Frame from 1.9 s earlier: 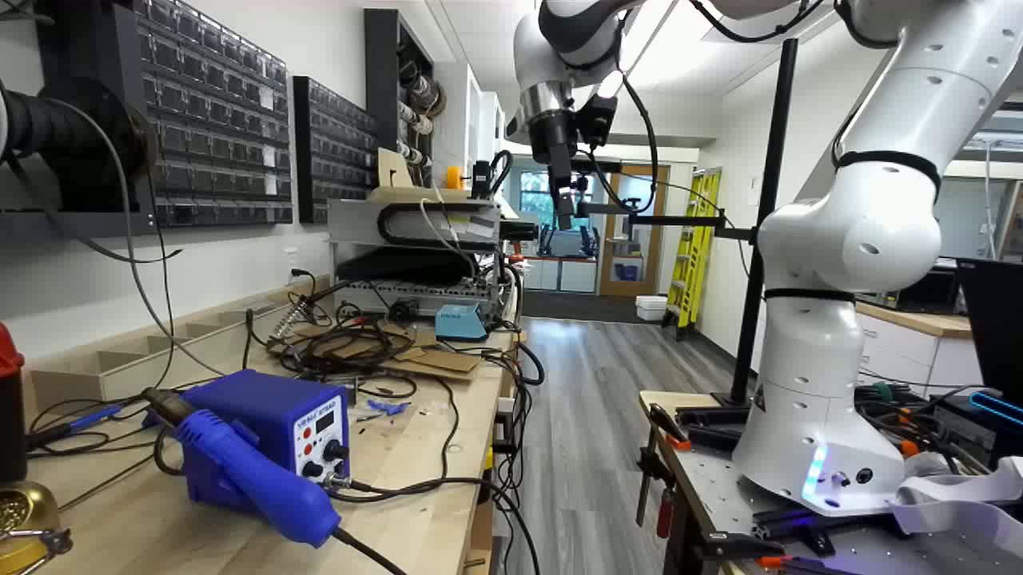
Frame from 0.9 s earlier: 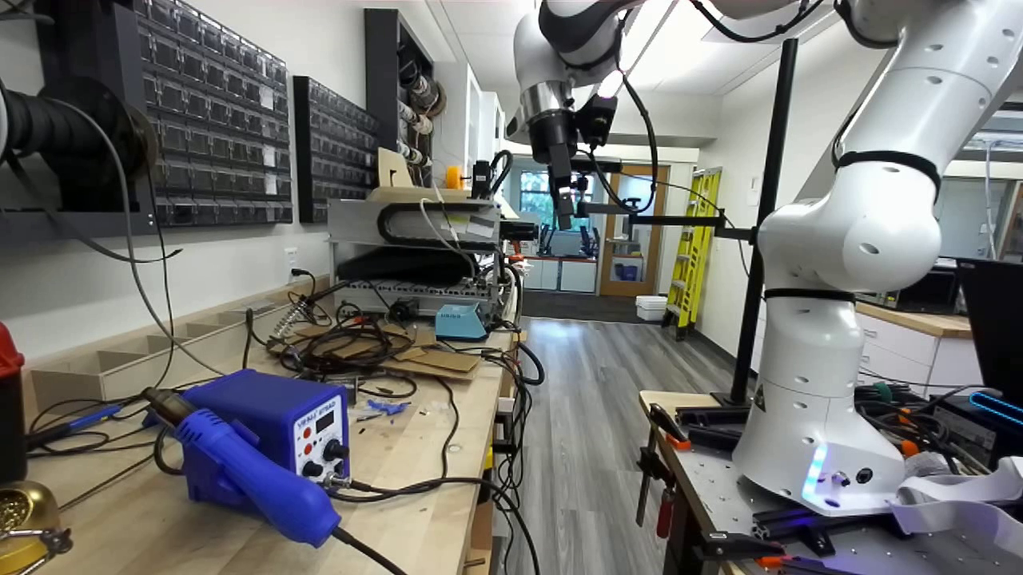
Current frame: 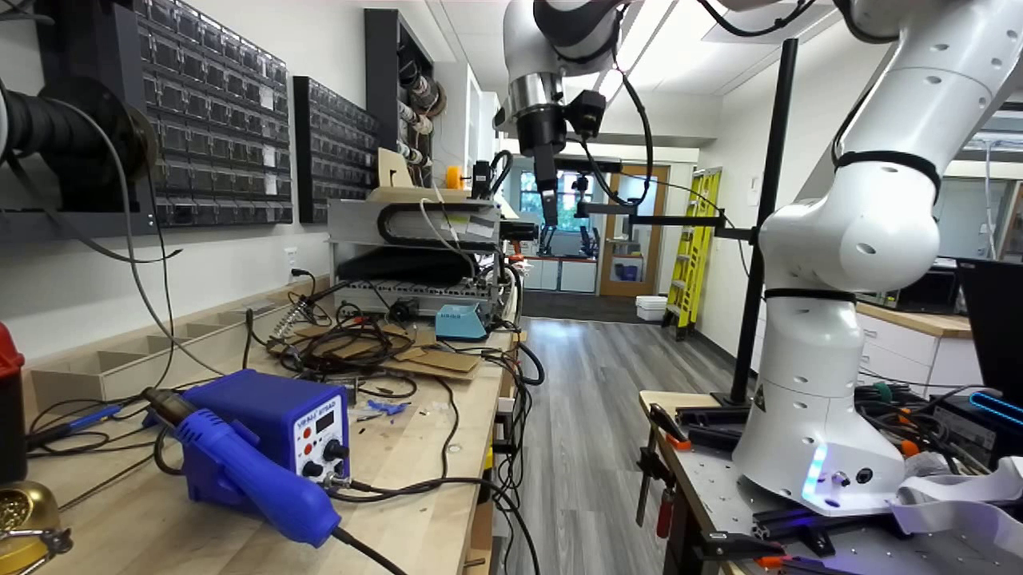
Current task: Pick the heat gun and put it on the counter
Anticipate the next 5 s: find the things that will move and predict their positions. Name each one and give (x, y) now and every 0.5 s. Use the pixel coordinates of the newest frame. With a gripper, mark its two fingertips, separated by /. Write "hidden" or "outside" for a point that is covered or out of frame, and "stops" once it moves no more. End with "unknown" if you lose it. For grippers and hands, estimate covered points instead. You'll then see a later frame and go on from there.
gripper: (552, 225)/(551, 219) (522, 223)/(510, 225) (490, 236)/(469, 246) (466, 260)/(442, 276) (460, 262)/(436, 279) (460, 263)/(436, 281) (451, 272)/(416, 285) (422, 291)/(373, 302) (393, 333)/(334, 350) (359, 379)/(293, 404) (359, 382)/(293, 408)

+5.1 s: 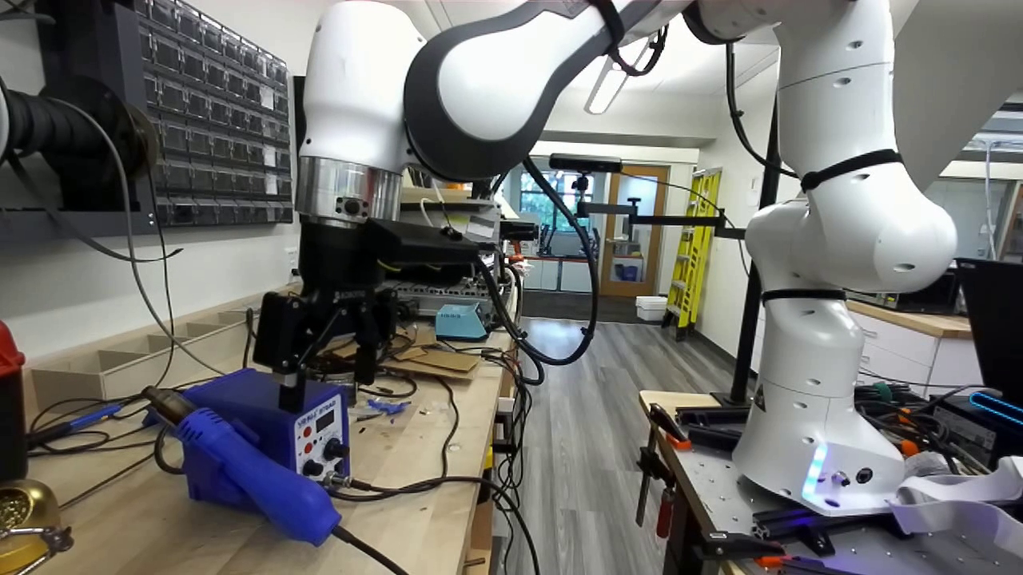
blue heat gun: (251, 471) (251, 471) (251, 471) (251, 471) (251, 471) (251, 471) (251, 471) (251, 471) (245, 473) (236, 475) (224, 456)
gripper: (359, 382)/(293, 408) (356, 409)/(290, 443) (321, 433)/(250, 475) (292, 449)/(220, 494) (284, 460)/(214, 508) (284, 461)/(214, 510) (275, 459)/(191, 516) (293, 470)/(215, 535) (274, 476)/(219, 521) (261, 483)/(226, 509) (249, 463)/(211, 487)

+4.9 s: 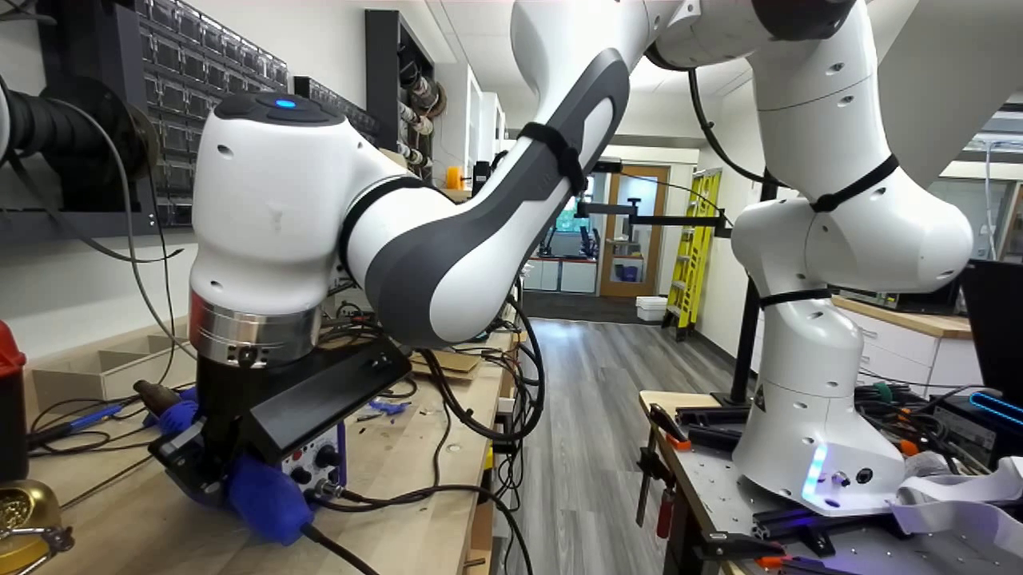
blue heat gun: (229, 465) (194, 396) (209, 350) (227, 305) (262, 305) (298, 308) (329, 324) (362, 343) (369, 369) (378, 398) (379, 414)
gripper: (253, 471)/(216, 495) (218, 408)/(177, 427) (216, 354)/(174, 366) (242, 315)/(205, 322) (284, 305)/(254, 313) (315, 313)/(290, 322) (347, 328)/(326, 337) (372, 345)/(354, 355) (380, 371)/(363, 383) (390, 401)/(374, 413) (398, 424)/(382, 437)

